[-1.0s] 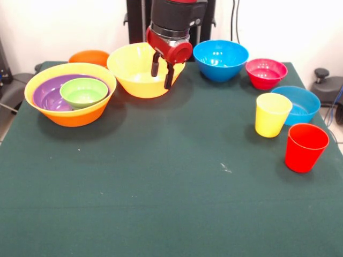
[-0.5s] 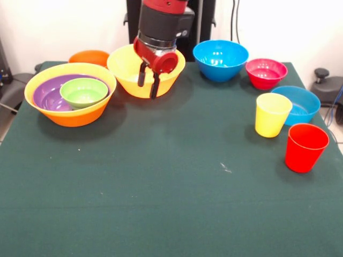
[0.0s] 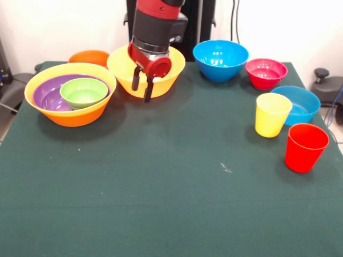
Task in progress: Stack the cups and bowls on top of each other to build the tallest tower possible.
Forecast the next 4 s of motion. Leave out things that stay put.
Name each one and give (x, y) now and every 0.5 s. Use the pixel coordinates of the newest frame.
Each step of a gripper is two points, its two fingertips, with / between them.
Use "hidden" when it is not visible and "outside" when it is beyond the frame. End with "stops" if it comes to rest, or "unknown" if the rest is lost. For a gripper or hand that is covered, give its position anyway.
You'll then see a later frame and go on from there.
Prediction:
gripper: (144, 104)/(136, 95) (147, 109)/(138, 100) (147, 111)/(138, 102) (142, 104)/(132, 96) (137, 88)/(126, 81) (139, 75)/(128, 68) (158, 75)/(145, 68) (169, 74)/(156, 67) (170, 75)/(159, 68)

